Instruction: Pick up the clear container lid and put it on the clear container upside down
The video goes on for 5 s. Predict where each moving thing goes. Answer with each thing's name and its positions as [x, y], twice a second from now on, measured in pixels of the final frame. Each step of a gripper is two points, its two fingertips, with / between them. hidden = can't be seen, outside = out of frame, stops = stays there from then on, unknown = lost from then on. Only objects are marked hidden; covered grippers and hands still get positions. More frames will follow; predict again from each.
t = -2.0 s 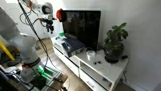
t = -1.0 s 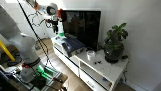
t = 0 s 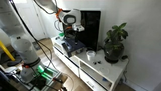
gripper: [77, 45]/[77, 41] [78, 46]/[79, 42] [80, 47]/[81, 43] [92, 57]/[92, 53] [99, 66]/[97, 60] [101, 67]/[99, 61] [101, 70]/[99, 63] [103, 76]/[101, 68] [103, 76]/[102, 69] [103, 76]/[103, 71] [103, 75]/[103, 74]

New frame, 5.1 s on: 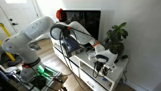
clear round plastic lid: [103, 71] [102, 69] [102, 66] [99, 61] [92, 54] [90, 51] [91, 52] stops
gripper: [103, 75]/[103, 74] [104, 73]/[104, 72] [105, 69]/[105, 69] [103, 65]/[103, 64] [96, 57]/[96, 56] [92, 54]/[92, 53] [92, 55]/[92, 54] stops

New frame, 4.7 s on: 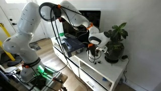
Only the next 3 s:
gripper: [93, 56]/[93, 55] [93, 56]/[93, 55] [93, 56]/[93, 55] [94, 57]/[93, 54] [95, 58]/[92, 52] [98, 53]/[94, 48] [97, 46]/[91, 41]

